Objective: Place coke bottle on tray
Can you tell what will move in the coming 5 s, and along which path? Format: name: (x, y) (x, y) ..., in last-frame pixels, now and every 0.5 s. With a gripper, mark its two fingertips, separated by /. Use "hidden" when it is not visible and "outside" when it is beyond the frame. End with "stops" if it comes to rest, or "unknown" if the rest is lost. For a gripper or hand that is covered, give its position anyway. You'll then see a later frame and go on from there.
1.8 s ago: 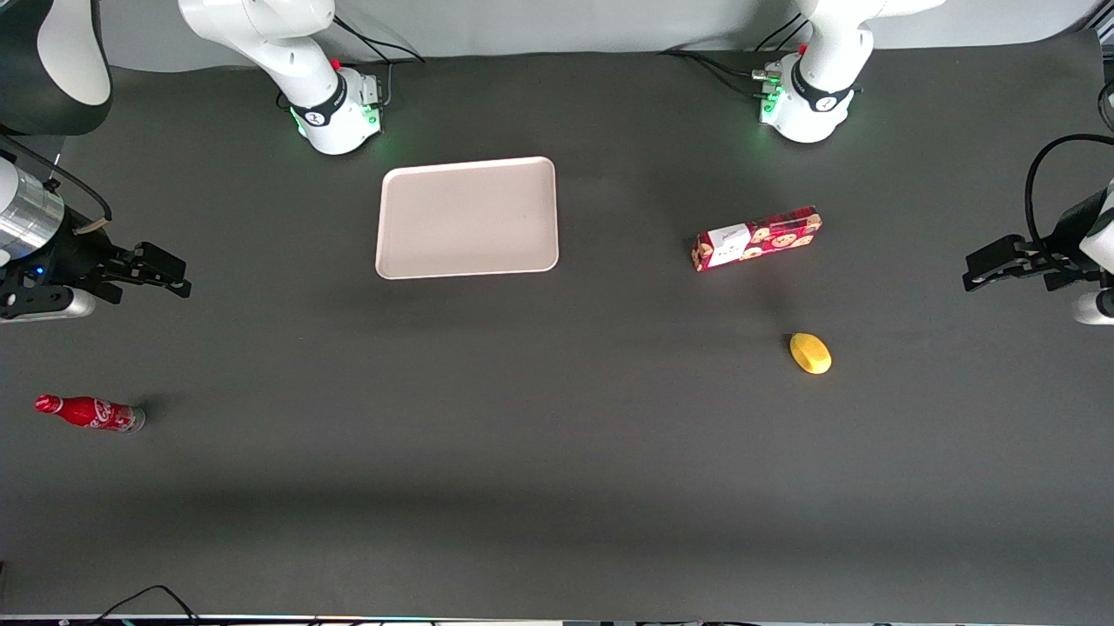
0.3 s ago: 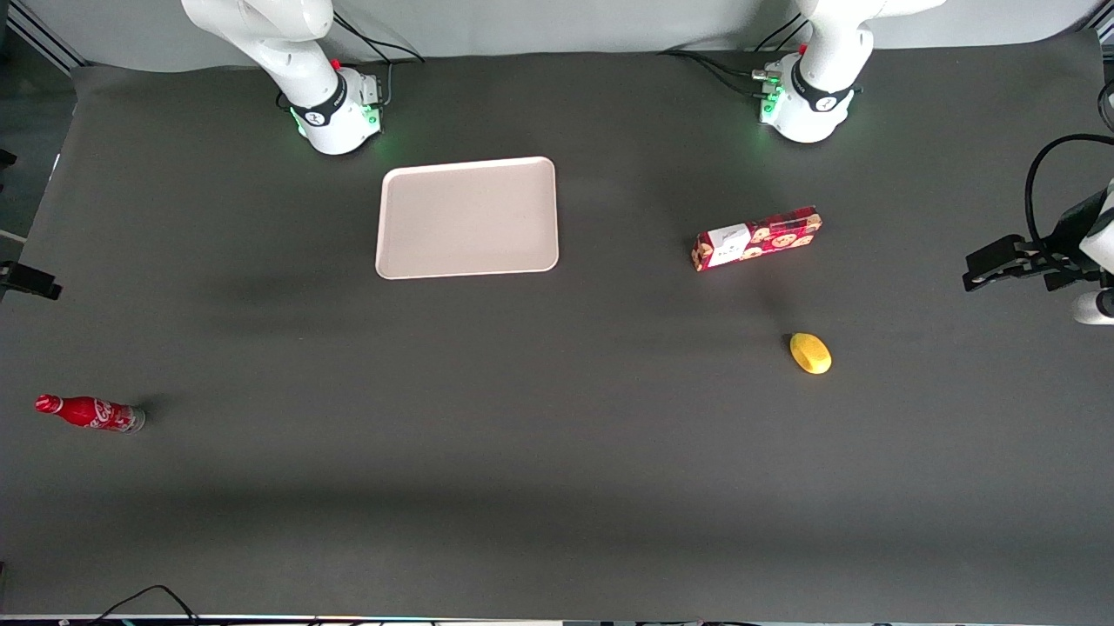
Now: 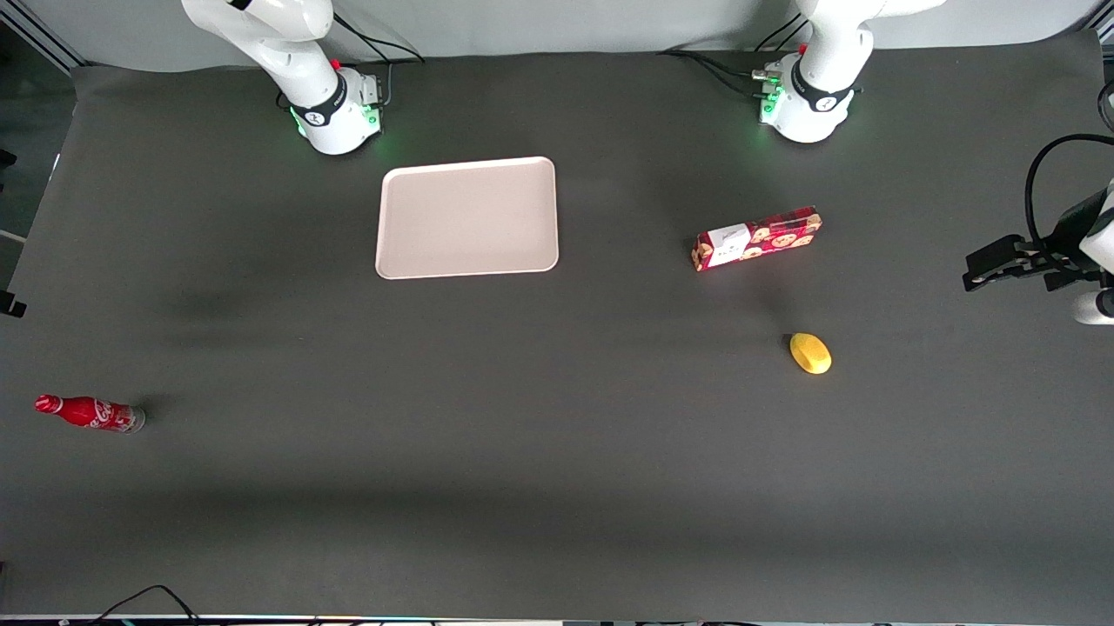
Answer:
red coke bottle: (96, 414) (96, 414) (95, 414) (93, 415) (91, 416) (86, 420) (45, 398) (48, 341) (75, 284) (191, 247) (297, 227)
gripper: outside/(24, 311) outside/(45, 369) (34, 387)/(81, 392) (32, 399)/(79, 404) (53, 407)/(71, 409) (50, 411)/(69, 412) (3, 393)/(23, 394) outside (12, 272)/(31, 275) (148, 221)/(165, 228) (272, 206)/(287, 213)

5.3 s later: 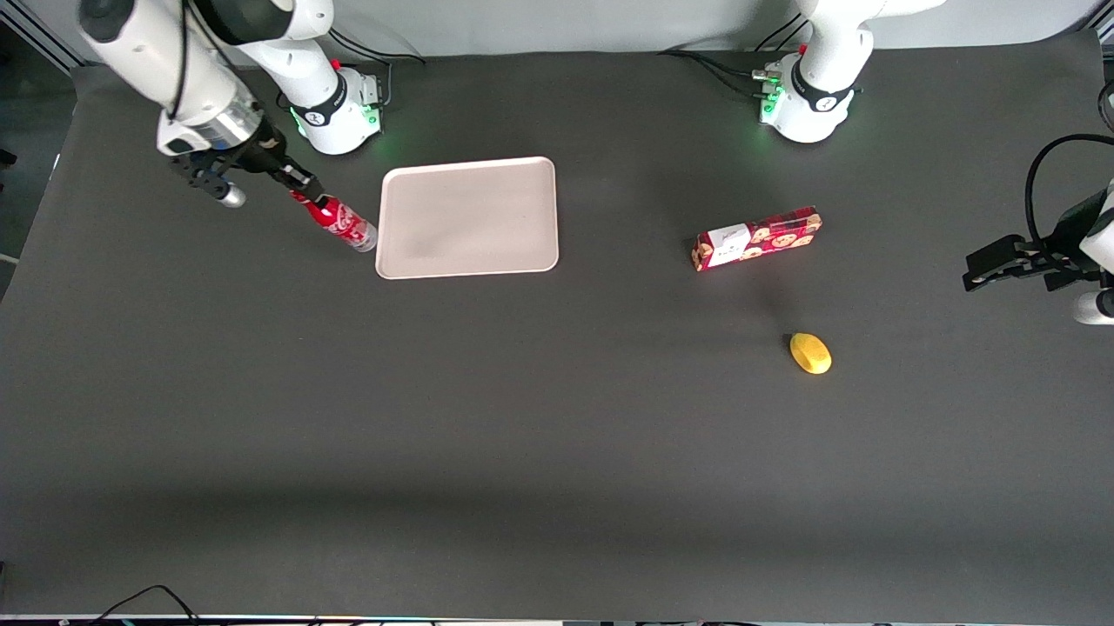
red coke bottle: (341, 221) (362, 226) (383, 231) (392, 234) stops
gripper: (308, 198)/(321, 206) (362, 202)/(373, 211) (361, 207)/(372, 218) (371, 210)/(381, 221) (371, 212)/(380, 224) (366, 202)/(388, 234) (365, 209)/(389, 241) (262, 234)/(293, 270) (133, 273)/(181, 289) (131, 293)/(183, 294) (135, 302)/(187, 303)

